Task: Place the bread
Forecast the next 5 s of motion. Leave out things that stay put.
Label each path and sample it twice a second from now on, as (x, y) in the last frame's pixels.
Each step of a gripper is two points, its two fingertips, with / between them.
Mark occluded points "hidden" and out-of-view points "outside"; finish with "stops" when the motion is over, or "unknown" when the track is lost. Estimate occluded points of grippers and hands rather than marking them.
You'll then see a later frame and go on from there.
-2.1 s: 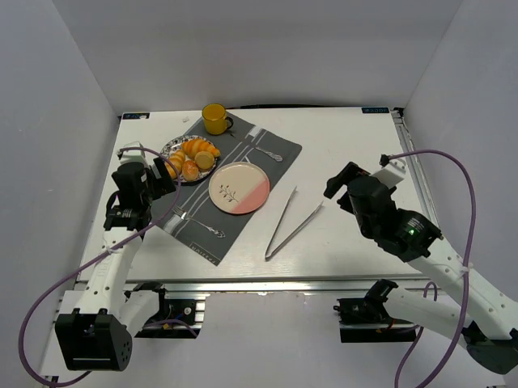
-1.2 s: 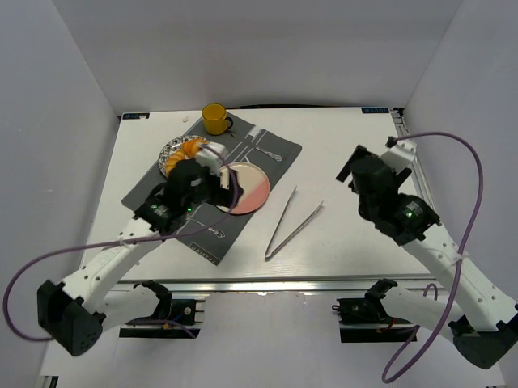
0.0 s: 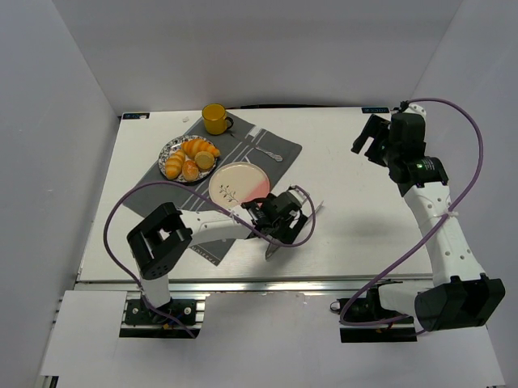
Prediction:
metal tongs: (291, 224) (291, 224) (291, 224) (292, 217) (282, 188) (221, 160) (187, 153) (179, 159) (171, 164) (167, 162) (186, 165)
long striped bread roll: (175, 164) (175, 164) (175, 164) (175, 164) (175, 164) hidden (175, 164) (175, 164) (175, 164) (173, 157) (199, 152)
robot's left gripper: (270, 222)/(291, 236) (275, 223)/(296, 236) (277, 225)/(296, 236) (277, 227)/(289, 234) (282, 183)/(298, 190) (201, 152)/(218, 152) (167, 164)/(183, 160) (165, 177)/(181, 174) (161, 180)/(176, 177) (164, 181)/(172, 179) (158, 161)/(167, 160)
robot's right gripper: (356, 142)/(381, 153) (353, 145)/(378, 156) (355, 144)/(380, 155) (355, 147)/(380, 158) (362, 144)/(386, 157) (360, 146)/(384, 159) (353, 149)/(375, 161) (349, 150)/(371, 162) (348, 151)/(369, 162) (347, 151)/(369, 162) (342, 155)/(363, 166)

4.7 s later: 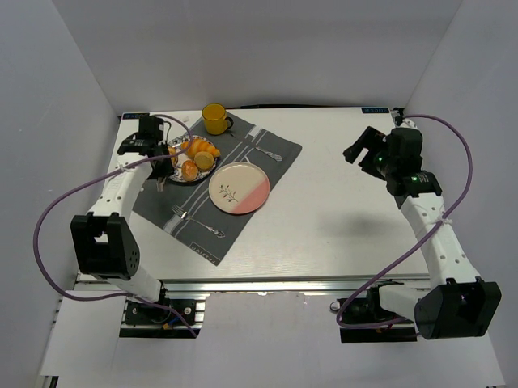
metal tongs: (166, 160) (198, 168) (224, 195) (231, 201) (231, 205) (231, 207) (220, 196) (190, 185) (184, 184) (185, 186) (180, 181)
long striped bread roll: (172, 153) (216, 151) (247, 176) (251, 180) (250, 186) (249, 192) stops
oval sesame bun: (190, 171) hidden (190, 171) (190, 171) (190, 171) (190, 171) (190, 171) (190, 171) (190, 171) (190, 170) (183, 157)
robot's left gripper: (158, 177)/(167, 175) (177, 167)/(185, 166) (220, 199)/(227, 199) (230, 205)/(238, 205) (226, 214)/(233, 214) (224, 211)/(238, 212) (218, 196)/(231, 196) (178, 189)/(192, 185) (175, 188)/(190, 184) (180, 192)/(193, 188) (176, 189)/(183, 187)
robot's right gripper: (345, 151)/(366, 163) (343, 154)/(364, 166) (349, 133)/(370, 147) (350, 133)/(370, 147) (349, 133)/(370, 147) (348, 135)/(369, 149) (347, 135)/(368, 149) (346, 133)/(366, 147) (344, 135)/(364, 149) stops

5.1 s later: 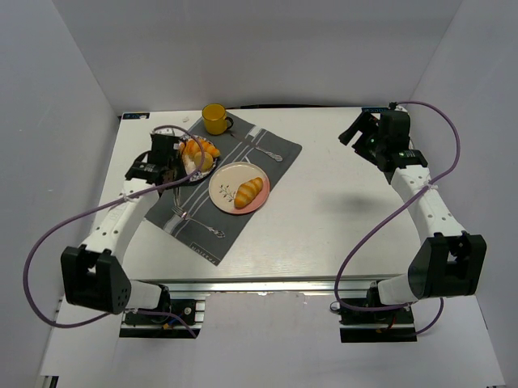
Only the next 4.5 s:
metal tongs: (178, 178) (198, 190) (206, 199) (206, 198) (210, 188) (248, 204) (275, 220) (285, 231) stops
oval sesame bun: (180, 151) (216, 170) (229, 185) stops
robot's left gripper: (176, 181)/(183, 180) (202, 189)/(208, 189) (205, 201)/(213, 202) (200, 200)/(214, 203) (210, 184)/(222, 187) (264, 209)/(275, 214) (270, 225)/(281, 230) (272, 233)/(288, 242) (259, 195)/(284, 207) (144, 171)/(176, 157)
robot's right gripper: (341, 136)/(361, 150) (341, 136)/(361, 150) (340, 137)/(360, 150) (340, 138)/(359, 152) (339, 138)/(359, 152) (362, 130)/(381, 147) (372, 126)/(391, 144) (371, 127)/(390, 145) (368, 128)/(387, 147) (362, 128)/(381, 145)

